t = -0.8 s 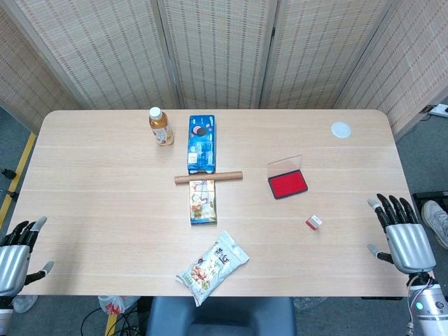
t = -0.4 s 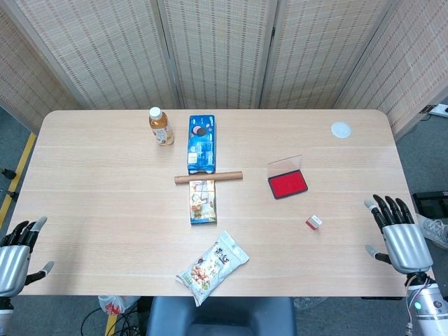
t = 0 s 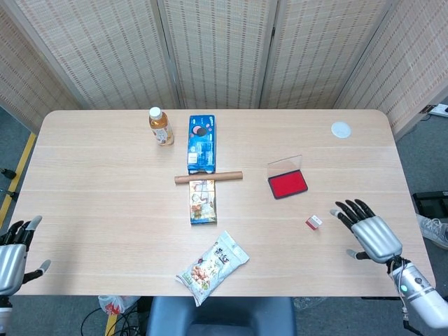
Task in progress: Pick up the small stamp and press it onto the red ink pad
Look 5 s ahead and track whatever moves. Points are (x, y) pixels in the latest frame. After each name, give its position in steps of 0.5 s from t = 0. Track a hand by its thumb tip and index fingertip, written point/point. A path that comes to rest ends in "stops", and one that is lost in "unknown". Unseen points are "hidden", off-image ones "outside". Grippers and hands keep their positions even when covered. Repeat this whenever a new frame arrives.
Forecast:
small white and red stamp: (314, 223) (314, 223) (314, 223) (314, 223) (314, 223) (314, 223) (314, 223) (314, 223) (311, 220) (308, 209) (300, 194)
left robot hand: (49, 261)/(41, 217) (43, 262)/(31, 218) (41, 263)/(28, 219) (41, 263)/(28, 220) (40, 264)/(26, 220) (39, 264)/(25, 220) (39, 264)/(25, 221) (39, 265)/(25, 221) (40, 264)/(26, 221) (42, 264)/(29, 220) (46, 264)/(34, 220)
right robot hand: (348, 251)/(331, 211) (345, 241)/(327, 210) (334, 234)/(317, 209) (324, 229)/(309, 208) (321, 227)/(308, 209) (319, 225)/(307, 211) (319, 225)/(308, 212) (319, 225)/(309, 213) (317, 223)/(308, 212) (313, 214)/(304, 202) (305, 200)/(297, 185)

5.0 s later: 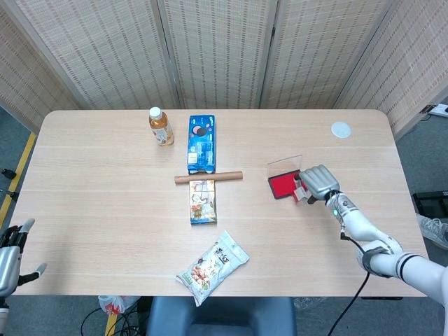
small white and red stamp: (300, 194) (288, 180) (287, 181) (286, 181) (286, 182) (294, 199) (296, 208) stops
left robot hand: (46, 264)/(34, 220) (44, 264)/(31, 219) (43, 264)/(30, 219) (42, 264)/(29, 219) (41, 263)/(28, 219) (39, 262)/(23, 217) (37, 261)/(22, 216) (38, 262)/(23, 217) (39, 261)/(24, 217) (38, 261)/(22, 216) (45, 257)/(30, 212)
right robot hand: (305, 200)/(297, 185) (292, 185)/(286, 173) (290, 185)/(285, 174) (289, 186)/(284, 174) (289, 186)/(284, 174) (298, 204)/(291, 192) (300, 212)/(293, 201) (300, 213)/(293, 202) (302, 214)/(289, 193) (310, 216)/(293, 181) (352, 223)/(349, 177)

